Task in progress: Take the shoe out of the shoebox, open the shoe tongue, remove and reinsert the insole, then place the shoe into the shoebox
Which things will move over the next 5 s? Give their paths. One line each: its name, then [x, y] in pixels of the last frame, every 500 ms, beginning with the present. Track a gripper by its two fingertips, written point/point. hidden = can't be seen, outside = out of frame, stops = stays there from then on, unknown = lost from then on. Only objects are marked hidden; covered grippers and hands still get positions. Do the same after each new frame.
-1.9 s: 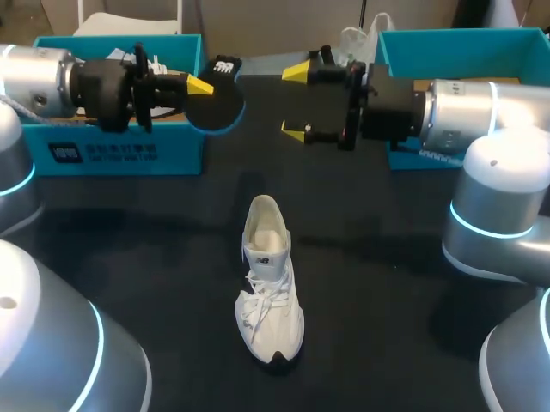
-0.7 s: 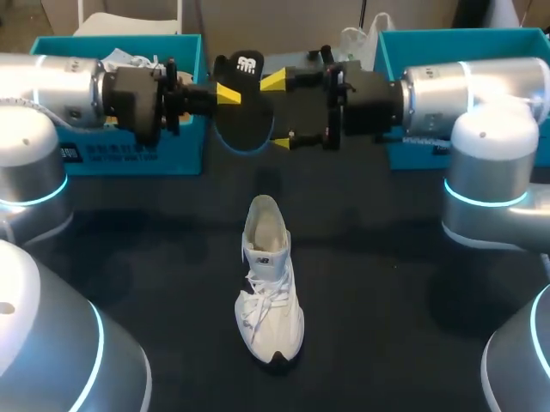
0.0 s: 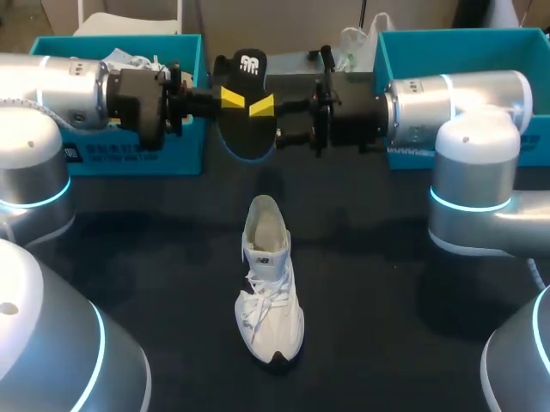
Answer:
black insole: [247, 106] [247, 107] [247, 107] [252, 107] [256, 107] [266, 108] [277, 109] [287, 109] [286, 110] [282, 121] [275, 132]
robot's left gripper: [243, 105]/[243, 107] [243, 106]/[243, 108] [243, 106]/[243, 108] [243, 106]/[243, 108] [231, 102]/[226, 126] [231, 100]/[216, 144] [226, 116]/[204, 163] [236, 137]/[213, 182] [219, 151]/[212, 190] [229, 184]/[221, 220] [229, 195]/[220, 230]
robot's right gripper: [250, 114]/[252, 134] [244, 115]/[247, 131] [243, 119]/[244, 127] [245, 122]/[245, 124] [253, 123]/[253, 125] [262, 119]/[262, 121] [280, 127]/[281, 128] [285, 131]/[285, 132] [282, 135]/[282, 135] [277, 150]/[278, 151] [273, 157]/[273, 158]

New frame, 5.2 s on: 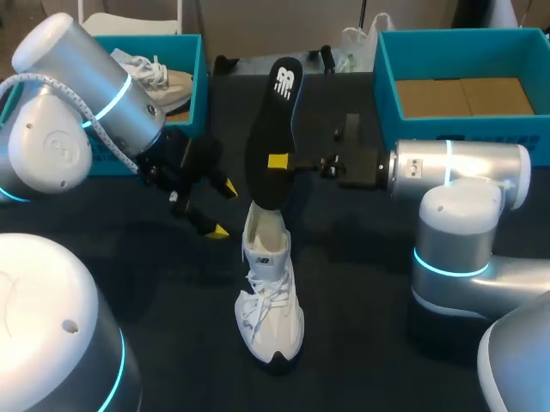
black insole: [272, 136] [269, 142] [264, 147] [263, 150] [264, 151] [267, 148] [268, 152] [268, 158] [266, 165] [265, 169] [265, 173]
robot's left gripper: [231, 199]/[224, 234] [230, 208]/[222, 243] [239, 218]/[229, 252] [244, 219]/[238, 254] stops
robot's right gripper: [269, 162]/[270, 163] [265, 168]/[265, 168] [260, 178]/[260, 178] [263, 178]/[263, 178] [263, 181]/[264, 181] [264, 176]/[264, 176] [263, 183]/[264, 183] [265, 188]/[265, 188] [262, 195]/[263, 195] [261, 198]/[261, 198] [261, 202]/[261, 202]

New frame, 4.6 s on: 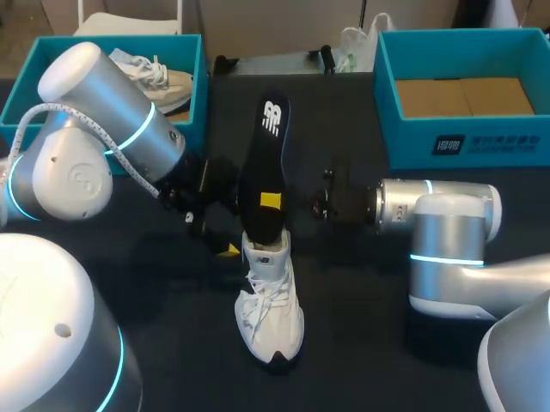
black insole: [265, 170] [265, 174] [266, 183] [266, 196] [266, 204] [266, 209] [263, 205] [260, 201] [260, 199] [260, 197] [261, 209]
robot's right gripper: [261, 200]/[261, 200] [262, 202]/[262, 202] [262, 210]/[262, 210] [260, 221]/[261, 221] [263, 236]/[264, 236] [262, 239]/[262, 239] [259, 236]/[260, 235] [257, 232]/[258, 229] [256, 227]/[256, 223] [250, 207]/[250, 203] [249, 210]/[250, 209]

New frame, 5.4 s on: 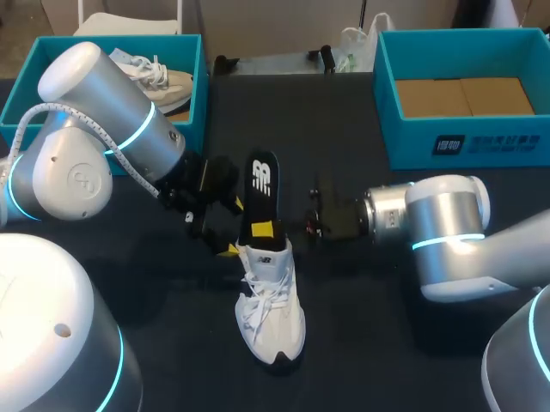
black insole: [263, 226] [263, 234] [266, 231] [266, 231] [266, 240] [266, 253] [264, 251] [265, 254] [266, 268] stops
robot's right gripper: [252, 230]/[252, 230] [250, 242]/[250, 241] [243, 229]/[245, 226] [250, 219]/[251, 216] [255, 224]/[255, 224] [251, 246]/[251, 245] [247, 233]/[250, 230] [253, 225]/[253, 225] [250, 245]/[250, 245] [245, 234]/[249, 231] [253, 227]/[254, 226]

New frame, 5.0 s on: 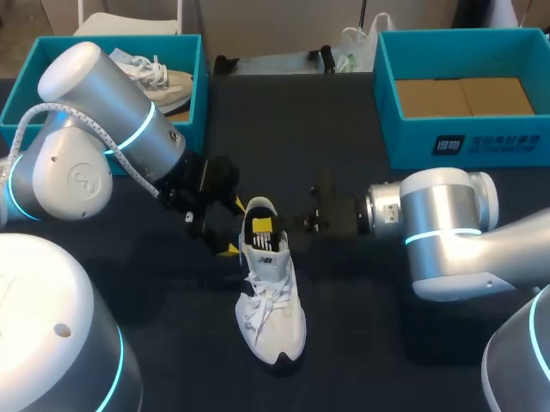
black insole: [266, 269] [267, 282] [268, 283] [268, 284] [268, 282] [268, 278] stops
robot's left gripper: [240, 217]/[235, 253] [240, 217]/[235, 253] [240, 217]/[235, 253] [240, 217]/[235, 253] [240, 217]/[235, 253] [231, 215]/[226, 250] [216, 211]/[211, 244] [191, 199]/[187, 230] [173, 181]/[169, 210] [146, 154]/[138, 179] [146, 146]/[134, 173]
robot's right gripper: [253, 227]/[254, 226] [252, 244]/[252, 244] [247, 231]/[252, 228] [252, 240]/[252, 240] [244, 237]/[251, 234] [252, 224]/[260, 223] [262, 207]/[272, 207] [274, 174]/[291, 179] [279, 158]/[299, 163] [271, 164]/[271, 164] [275, 172]/[275, 172]

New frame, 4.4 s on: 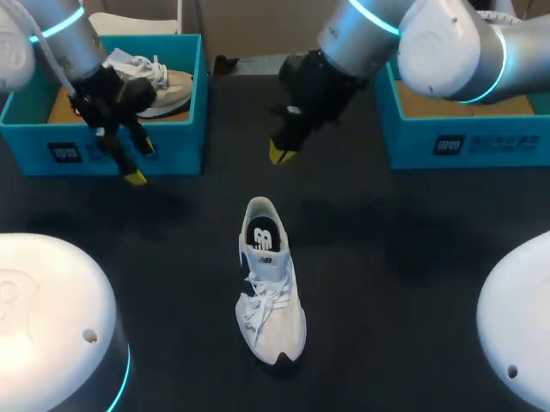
robot's left gripper: [150, 157]/[144, 183] [147, 151]/[139, 177] [124, 126]/[101, 154] [123, 125]/[100, 153] [119, 122]/[94, 152] stops
robot's right gripper: [273, 161]/[276, 162] [274, 168]/[274, 168] [260, 205]/[260, 205] [255, 210]/[255, 210] [253, 232]/[253, 232] [269, 238]/[269, 238] [273, 248]/[273, 248] [269, 252]/[269, 252] [259, 238]/[259, 238] [264, 240]/[264, 240] [269, 248]/[269, 248]

